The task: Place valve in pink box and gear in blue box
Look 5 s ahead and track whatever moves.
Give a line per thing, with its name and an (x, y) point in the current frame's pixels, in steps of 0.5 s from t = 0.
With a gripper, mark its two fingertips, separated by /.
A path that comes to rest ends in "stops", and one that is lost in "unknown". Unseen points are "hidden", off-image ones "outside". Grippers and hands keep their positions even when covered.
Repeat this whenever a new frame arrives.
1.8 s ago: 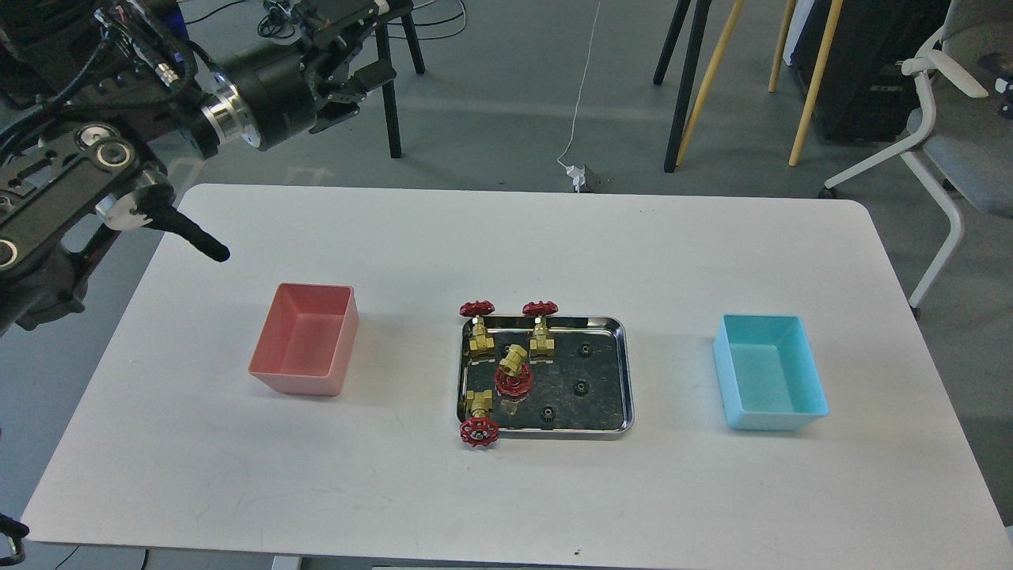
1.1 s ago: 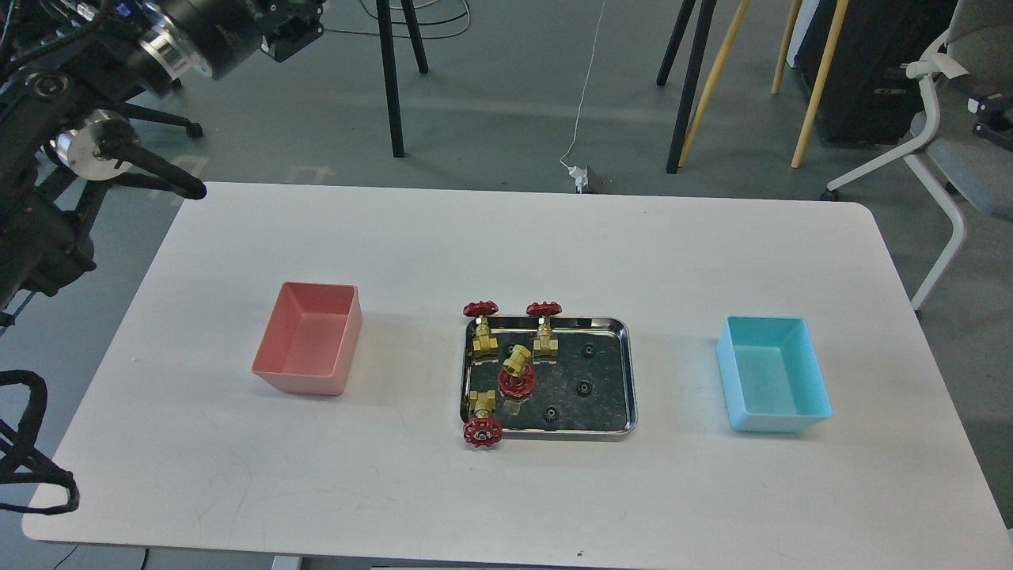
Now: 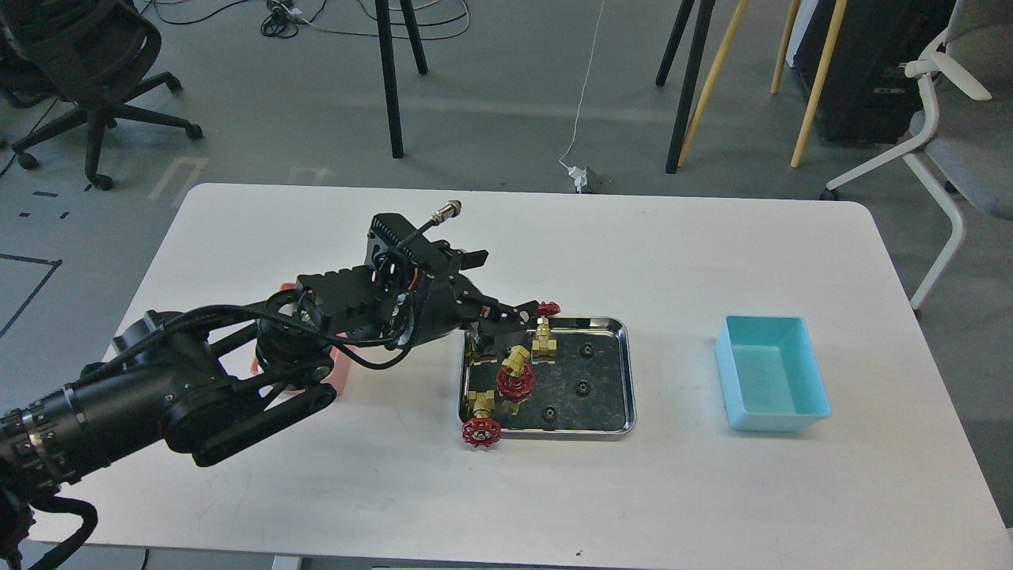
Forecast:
brass valve with red handwheel: (514, 372) (514, 372) (514, 372) (514, 372) (521, 361) (478, 312) (362, 263) (320, 318) (310, 358) stops
robot's left gripper: (525, 310)/(479, 265) (543, 366)/(496, 327) (529, 370)/(483, 339) (525, 369)/(499, 351) (516, 369)/(503, 360) (508, 276)/(492, 271) (341, 260)/(323, 256) (306, 294)/(288, 291) (307, 219)/(253, 227) outside outside
robot's right gripper: outside outside outside outside outside outside outside outside/(1007, 280) outside/(1004, 241) (797, 169)/(828, 201) (595, 306)/(634, 273)

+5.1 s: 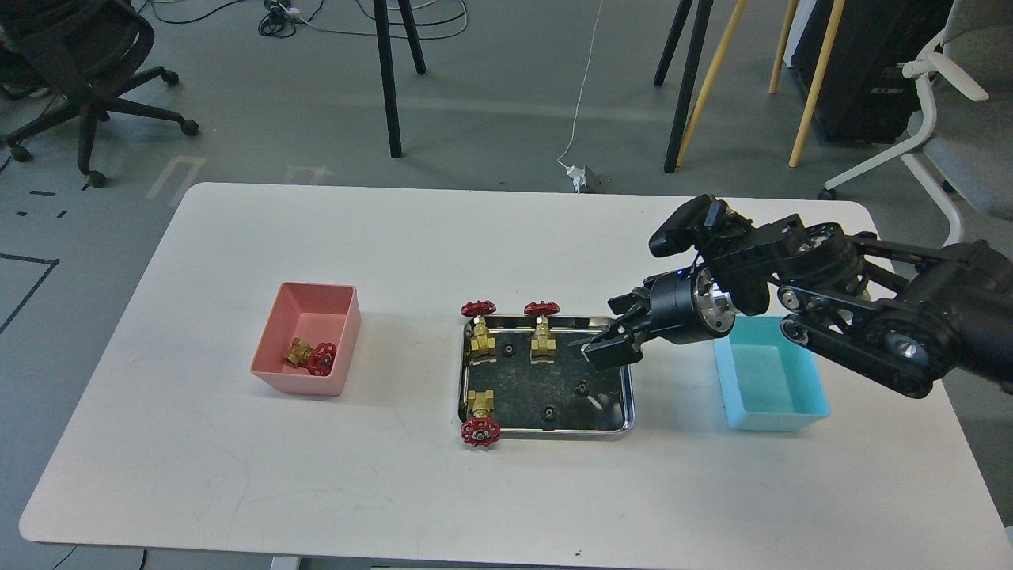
small black gear: (581, 388) (581, 388) (581, 388) hidden hidden hidden hidden hidden (573, 407) (573, 402) (624, 316)
robot's right gripper: (576, 341)/(612, 302) (553, 375)/(588, 336) (565, 397)/(596, 363) (555, 404)/(583, 372) (563, 392)/(583, 370) (549, 399)/(565, 380) (552, 397)/(569, 376) (551, 401)/(569, 379) (562, 401)/(575, 384) (570, 388)/(571, 388) (617, 282)/(617, 281)

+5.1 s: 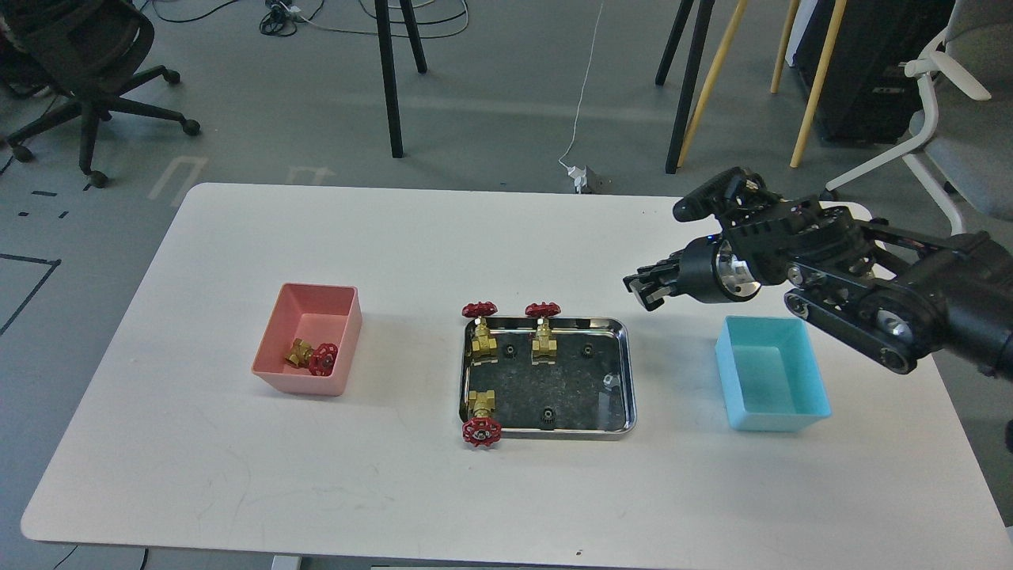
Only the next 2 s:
small black gear: (639, 291) (744, 338) (776, 366) stops
robot's right gripper: (666, 274)/(666, 274) (772, 338)/(774, 338) (748, 329)/(798, 314) (799, 79)/(836, 110) (862, 6)/(842, 80)

